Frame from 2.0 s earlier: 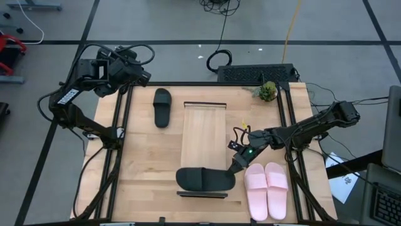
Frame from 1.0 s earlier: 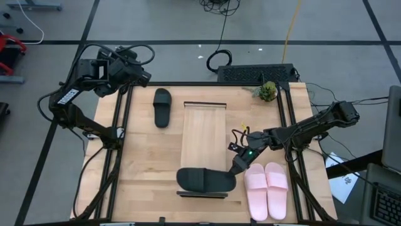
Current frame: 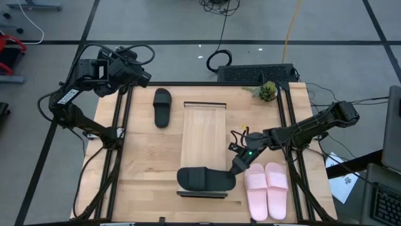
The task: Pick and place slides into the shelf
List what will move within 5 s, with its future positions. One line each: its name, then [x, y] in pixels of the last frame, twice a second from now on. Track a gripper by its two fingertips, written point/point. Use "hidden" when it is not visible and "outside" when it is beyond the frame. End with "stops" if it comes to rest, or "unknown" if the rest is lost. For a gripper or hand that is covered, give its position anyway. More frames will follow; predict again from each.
robot's left gripper: [128, 56]/[140, 63] [129, 56]/[140, 63] [129, 56]/[140, 63] [129, 56]/[140, 63] [129, 56]/[140, 63] [128, 55]/[139, 63] [137, 66]/[147, 74] [141, 88]/[146, 98] [151, 92]/[155, 101] [152, 84]/[158, 89] [158, 91]/[162, 97]
robot's right gripper: [226, 178]/[228, 177] [227, 178]/[229, 176] [226, 177]/[229, 175] [227, 177]/[229, 175] [225, 173]/[228, 172] [223, 161]/[225, 161] [225, 126]/[223, 129] [256, 102]/[245, 99] [256, 101]/[244, 97] [255, 95]/[244, 92] [251, 93]/[242, 91]

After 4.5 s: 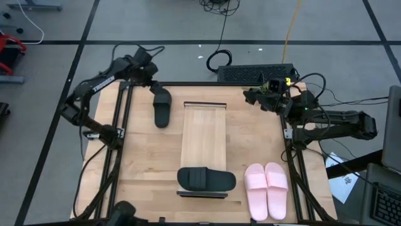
black slide sandal: [162, 107] [162, 107] [162, 107] [162, 108] [162, 109] [162, 111] [162, 113] [162, 116] [164, 120] [166, 123] [167, 124]
robot's left gripper: [152, 84]/[158, 89] [158, 91]/[162, 97] [158, 90]/[162, 94] [161, 91]/[164, 95] [161, 96]/[163, 100] [161, 98]/[164, 102] [159, 101]/[162, 104] [160, 103]/[163, 106] [160, 109]/[162, 111] [163, 112]/[164, 113] [164, 113]/[165, 114]

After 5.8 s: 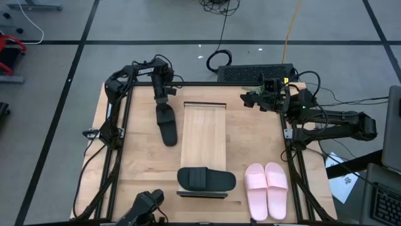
black slide sandal: [167, 125] [163, 115] [160, 105] [161, 95] [170, 87] [179, 79] [191, 85] [209, 114] [208, 132] [207, 143] [205, 146]
robot's left gripper: [163, 113]/[163, 113] [158, 104]/[158, 104] [153, 95]/[153, 95] [152, 86]/[152, 86] [145, 54]/[145, 54] [155, 56]/[155, 56] [183, 85]/[183, 85] [200, 110]/[200, 110] [197, 130]/[197, 130] [196, 140]/[196, 140] [196, 144]/[196, 144]
robot's right gripper: [252, 96]/[241, 95] [252, 94]/[242, 93] [252, 97]/[241, 96] [252, 98]/[241, 97] [252, 99]/[241, 99] [262, 73]/[252, 69] [270, 54]/[263, 51] [269, 56]/[262, 54] [272, 51]/[265, 49] stops

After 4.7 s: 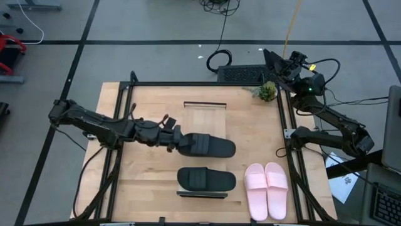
black slide sandal: [206, 146] [205, 147] [206, 150] [210, 154] [211, 158] [207, 159] [205, 159] stops
robot's left gripper: [196, 143]/[196, 143] [195, 144]/[195, 144] [195, 147]/[195, 147] [202, 153]/[202, 153] [200, 155]/[200, 155] [196, 156]/[196, 156] [195, 157]/[195, 157] [194, 158]/[194, 158] [193, 158]/[195, 157] [190, 156]/[192, 155] [188, 161]/[191, 159]

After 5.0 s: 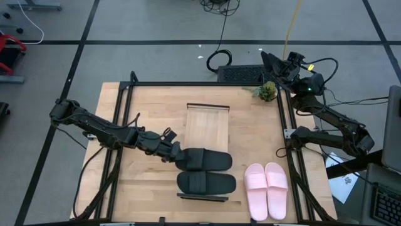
robot's left gripper: [188, 161]/[191, 159] [189, 159]/[192, 158] [191, 158]/[193, 157] [190, 158]/[192, 157] [192, 159]/[194, 158] [191, 159]/[194, 159] [190, 158]/[192, 157] [183, 155]/[185, 155] [174, 153]/[177, 153] [174, 157]/[177, 156] [176, 159]/[179, 158]

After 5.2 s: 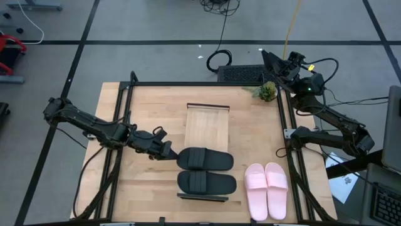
robot's left gripper: [177, 158]/[180, 158] [174, 157]/[177, 156] [160, 150]/[163, 150] [153, 151]/[157, 152] stops
robot's right gripper: [269, 52]/[263, 51] [267, 55]/[261, 53] [267, 105]/[256, 103] [262, 137]/[257, 139] [263, 156]/[263, 152] [260, 170]/[259, 166] [260, 177]/[259, 172] [261, 179]/[260, 174] [259, 177]/[259, 173] [262, 180]/[262, 176] [264, 179]/[265, 176]

